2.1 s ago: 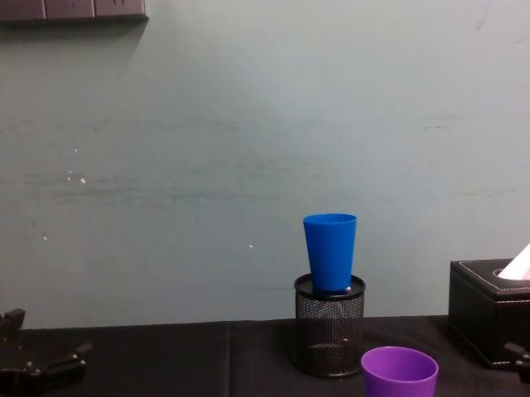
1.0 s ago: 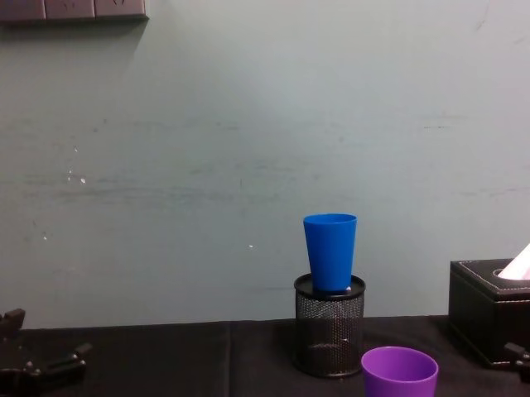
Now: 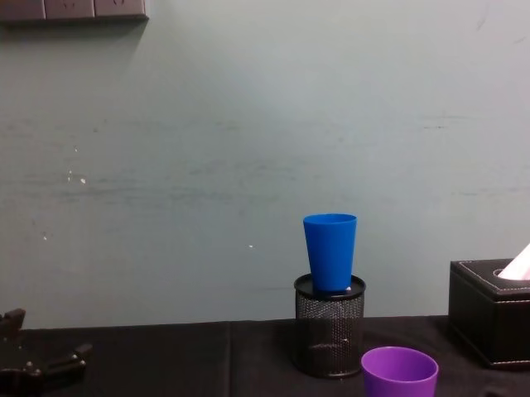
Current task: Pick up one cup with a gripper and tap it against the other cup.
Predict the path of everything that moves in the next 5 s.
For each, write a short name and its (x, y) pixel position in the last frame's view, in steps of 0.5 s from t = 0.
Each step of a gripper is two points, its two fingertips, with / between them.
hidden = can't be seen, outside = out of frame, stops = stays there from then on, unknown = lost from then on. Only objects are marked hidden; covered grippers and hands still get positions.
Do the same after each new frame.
purple cup: (399, 393) (399, 393) (399, 393) (399, 393) (398, 393) (398, 372) (401, 325) (400, 303) stops
robot's right gripper: (493, 394)/outside outside/(476, 372) outside/(434, 372) outside/(416, 365) (361, 393)/(405, 365) (364, 374)/(401, 351) (369, 304)/(405, 287) (367, 285)/(404, 271) stops

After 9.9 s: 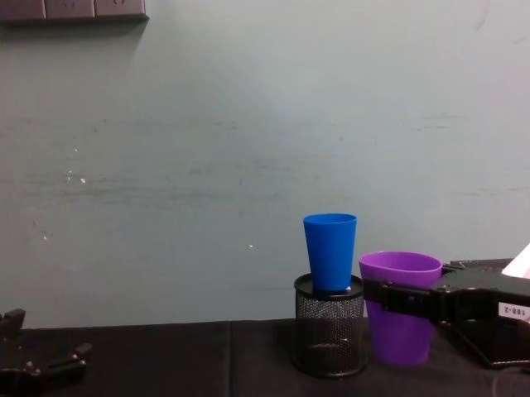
purple cup: (400, 306) (400, 306) (400, 306) (400, 306) (400, 306) (390, 299) (370, 282) (351, 273) (348, 269) stops
robot's right gripper: (367, 287)/(404, 272) (367, 287)/(404, 272) (367, 287)/(404, 272) (367, 287)/(404, 272) (367, 287)/(404, 272) (361, 286)/(397, 271) (327, 256)/(364, 247) (318, 253)/(356, 245) stops

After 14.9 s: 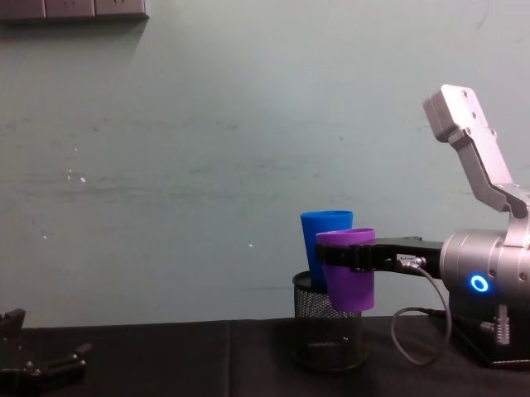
purple cup: (348, 269) (348, 270) (377, 298) (398, 347) (402, 373) (403, 392) (395, 391) (386, 391) stops
robot's right gripper: (319, 251)/(357, 245) (319, 251)/(357, 245) (343, 275)/(382, 266) (362, 324)/(404, 311) (366, 356)/(411, 340) (367, 382)/(412, 366) (356, 361)/(400, 346) (343, 373)/(396, 355) (343, 351)/(403, 332) (402, 291)/(468, 274) (447, 312)/(513, 285)

